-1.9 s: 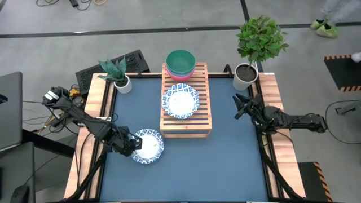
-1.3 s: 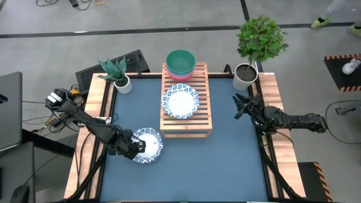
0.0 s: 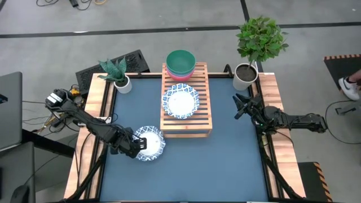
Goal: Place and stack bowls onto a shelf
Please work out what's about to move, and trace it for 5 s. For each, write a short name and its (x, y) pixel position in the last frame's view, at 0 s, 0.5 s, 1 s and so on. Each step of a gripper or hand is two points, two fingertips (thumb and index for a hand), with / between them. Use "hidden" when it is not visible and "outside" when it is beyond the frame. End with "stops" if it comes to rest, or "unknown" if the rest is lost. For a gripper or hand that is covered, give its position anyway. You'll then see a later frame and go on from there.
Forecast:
blue patterned paper bowl: (148, 143) (150, 142) (149, 141) (146, 133) (141, 115) (136, 97) (152, 93) (167, 89) (179, 87) (180, 92) (180, 97)
robot's left gripper: (135, 150)/(140, 149) (137, 147)/(138, 146) (138, 145)/(138, 145) (132, 137)/(132, 137) (127, 127)/(127, 127) (122, 103)/(122, 103) (120, 83)/(120, 83) (138, 86)/(138, 86) (163, 88)/(163, 88) (165, 94)/(165, 94) (165, 93)/(165, 93)

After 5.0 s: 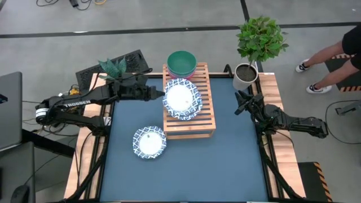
robot's left gripper: (165, 93)/(165, 93) (166, 92)/(167, 93) (162, 98)/(164, 98) (158, 82)/(159, 82) (164, 76)/(164, 76) (169, 80)/(169, 80) (170, 86)/(170, 86) (161, 92)/(161, 92) (149, 118)/(150, 122) (147, 122)/(149, 128) (145, 125)/(146, 131)

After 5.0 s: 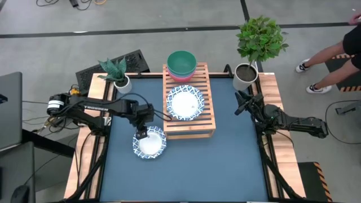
blue patterned paper bowl: (149, 142) (149, 142) (145, 137) (144, 126) (159, 112) (175, 98) (186, 99) (182, 95) (183, 95) (184, 98) (185, 101)
robot's left gripper: (145, 125)/(146, 131) (144, 128)/(144, 130) (136, 128)/(136, 128) (130, 115)/(130, 115) (126, 84)/(126, 84) (155, 71)/(155, 71) (172, 91)/(172, 91) (169, 88)/(169, 88) (169, 89)/(169, 89) (171, 90)/(171, 90) (172, 88)/(174, 91)

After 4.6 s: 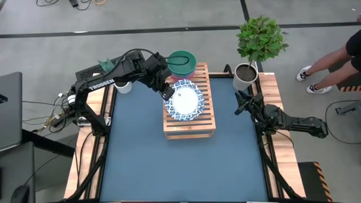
robot's left gripper: (171, 90)/(171, 91) (172, 88)/(174, 91) (167, 81)/(169, 86) (148, 67)/(151, 72) (159, 79)/(159, 86) (161, 92)/(161, 97) (152, 96)/(152, 101) (145, 100)/(145, 105) (142, 104)/(142, 109) stops
robot's right gripper: (236, 93)/(240, 91) (236, 93)/(240, 91) (237, 92)/(240, 90) (237, 92)/(240, 90) (234, 99)/(236, 94) (234, 98)/(235, 94) (234, 96)/(235, 93) (234, 94)/(235, 91) (232, 95)/(234, 92) (230, 99)/(231, 95) (229, 99)/(231, 95)

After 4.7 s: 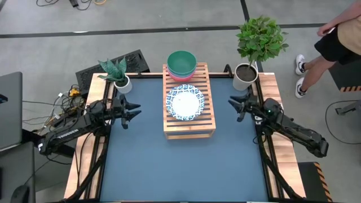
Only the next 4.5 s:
human hand: outside outside outside outside (16, 202)/(22, 198) outside outside (7, 200)/(10, 193) stops

